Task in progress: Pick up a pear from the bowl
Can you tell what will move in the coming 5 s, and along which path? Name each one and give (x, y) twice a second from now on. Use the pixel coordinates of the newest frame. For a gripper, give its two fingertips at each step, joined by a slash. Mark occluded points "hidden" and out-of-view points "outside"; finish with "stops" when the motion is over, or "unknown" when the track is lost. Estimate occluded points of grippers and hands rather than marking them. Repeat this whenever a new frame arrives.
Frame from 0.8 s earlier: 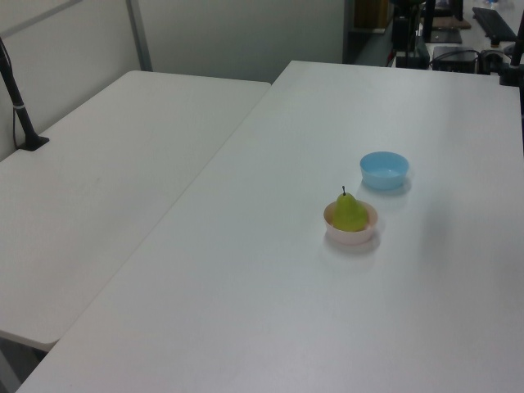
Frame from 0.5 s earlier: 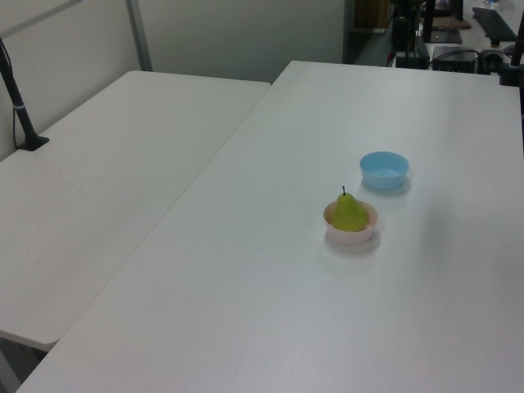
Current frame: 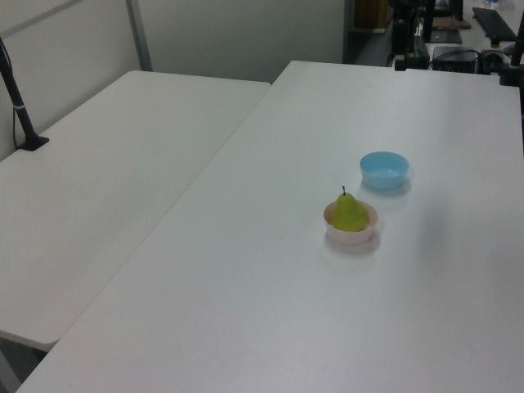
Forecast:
green pear: (350, 214) (350, 214) (350, 214) (350, 215) (350, 216) (350, 217) (349, 208) (351, 175) (365, 129) (383, 109) (395, 116)
gripper: (408, 53)/(401, 70) (390, 87)/(387, 107) (363, 147)/(365, 170) (352, 180)/(354, 203) (353, 200)/(356, 221) (354, 208)/(356, 225) (352, 205)/(354, 221) (357, 167)/(358, 182) (368, 121)/(368, 134) (391, 97)/(390, 107) (402, 111)/(399, 121)

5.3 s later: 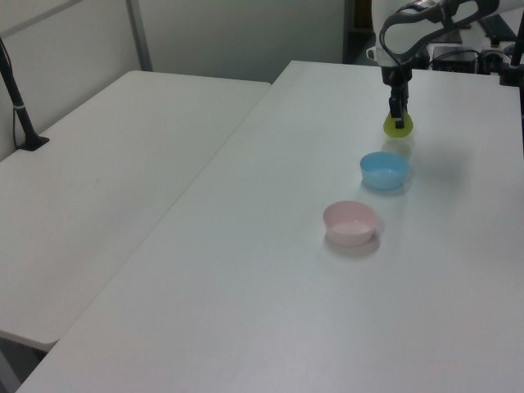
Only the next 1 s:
gripper: (405, 117)/(401, 127) (402, 106)/(397, 121) (392, 82)/(387, 100)

